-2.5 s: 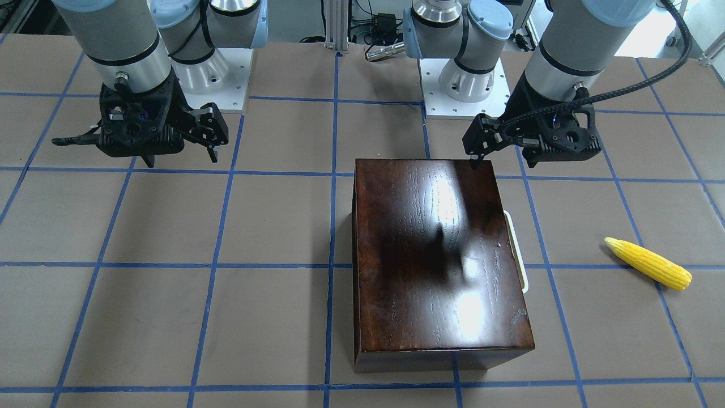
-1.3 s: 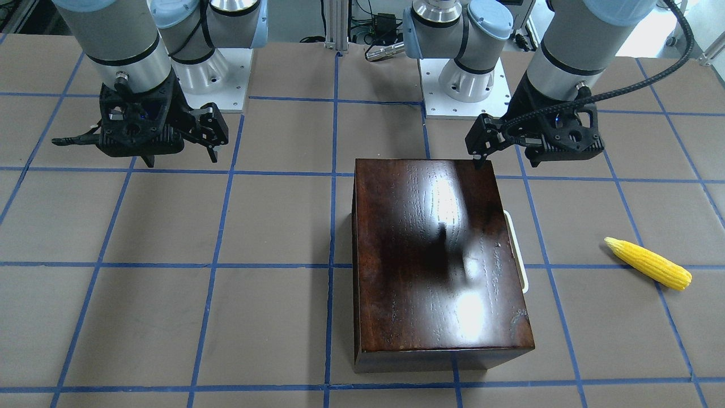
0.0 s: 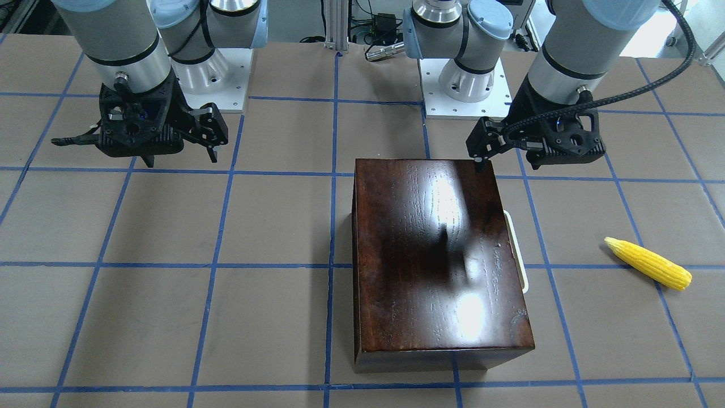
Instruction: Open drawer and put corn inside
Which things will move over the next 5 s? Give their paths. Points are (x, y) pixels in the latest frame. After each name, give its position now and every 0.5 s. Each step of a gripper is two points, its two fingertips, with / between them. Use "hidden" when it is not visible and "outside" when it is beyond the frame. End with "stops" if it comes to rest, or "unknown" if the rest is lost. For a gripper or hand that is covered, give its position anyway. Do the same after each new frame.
robot's left gripper: (529, 167)/(477, 169) (529, 168)/(477, 170) (528, 168)/(477, 170) (535, 173)/(485, 176) (556, 179)/(507, 185) (584, 183)/(534, 186) (601, 197)/(551, 196) (602, 234)/(555, 229) (583, 264)/(540, 258) (571, 273)/(530, 264) (560, 273)/(521, 263)

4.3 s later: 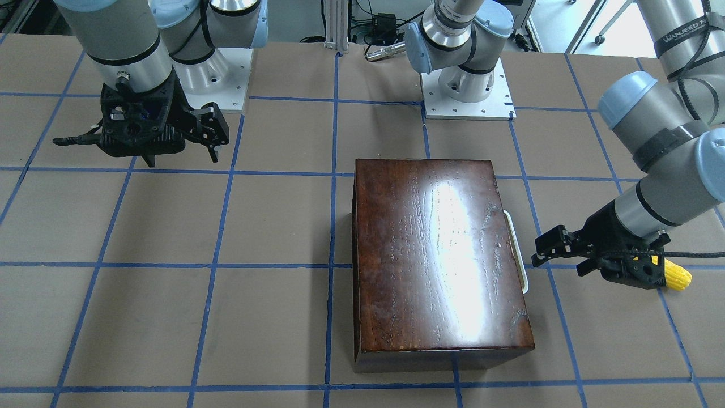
wooden drawer with white handle: (458, 257) (458, 257) (458, 257) (458, 257) (460, 257) (465, 257) (474, 257) (483, 256) (495, 256) (496, 256) (502, 256)
robot's left gripper: (575, 271)/(533, 263) (564, 274)/(525, 264) (553, 270)/(515, 260) (549, 269)/(513, 260) (546, 271)/(510, 262) (551, 273)/(514, 264) (564, 271)/(528, 264) (572, 270)/(536, 262) (583, 268)/(547, 260) (582, 265)/(547, 257) (585, 263)/(552, 256)

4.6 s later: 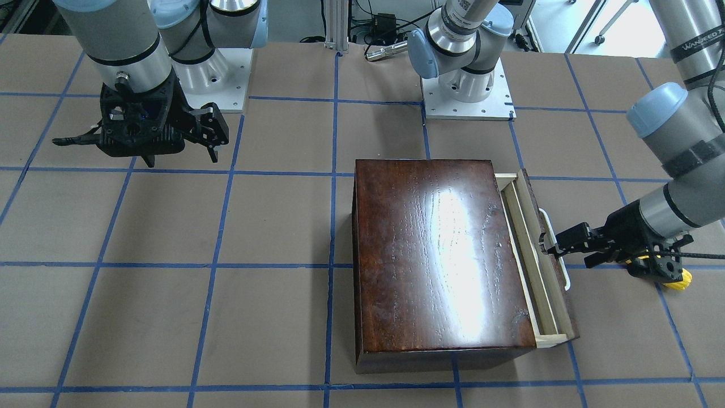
wooden drawer with white handle: (496, 256) (504, 256) (512, 255) (519, 255) stops
robot's left gripper: (583, 264)/(549, 256) (588, 263)/(555, 255) (600, 261)/(568, 254) (606, 261)/(573, 254) (610, 261)/(577, 253) (613, 260)/(580, 252) (633, 255)/(598, 246) (659, 250)/(624, 244) (664, 241)/(634, 245) (666, 242)/(641, 254) (680, 247)/(657, 262)

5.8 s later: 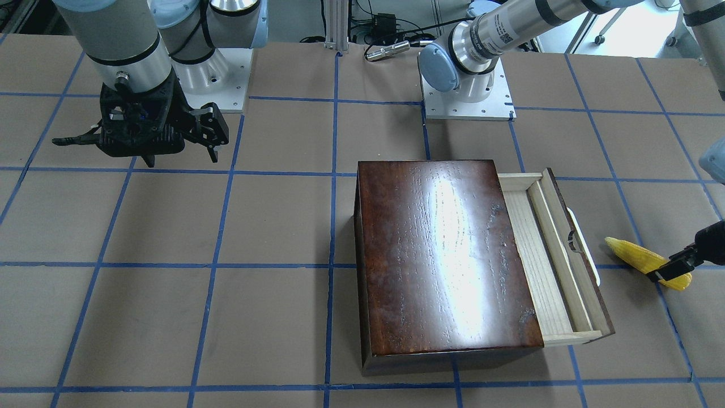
yellow corn cob: (649, 263) (652, 260) (655, 257) (672, 250) (674, 237) (670, 226) (607, 232) (563, 238) (553, 245) (549, 251) (549, 258)
robot's left gripper: (672, 262)/(651, 278) (663, 267)/(647, 278) (666, 267)/(655, 274) (686, 263)/(673, 269) (711, 245)/(700, 247) (679, 244)/(662, 244) (604, 254)/(587, 251) (566, 258)/(551, 256) (557, 264)/(542, 263) (553, 270)/(539, 269) (568, 269)/(538, 268)

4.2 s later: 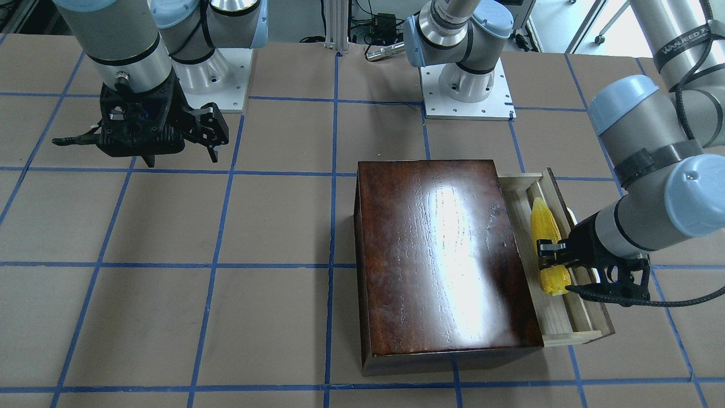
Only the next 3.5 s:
yellow corn cob: (549, 247) (549, 254) (549, 261) (549, 267) stops
robot's left gripper: (555, 266)/(540, 265) (554, 270)/(541, 270) (578, 267)/(535, 266) (593, 258)/(542, 258) (588, 240)/(533, 240) (522, 214)/(465, 214) (503, 192)/(446, 191) (505, 190)/(449, 189)

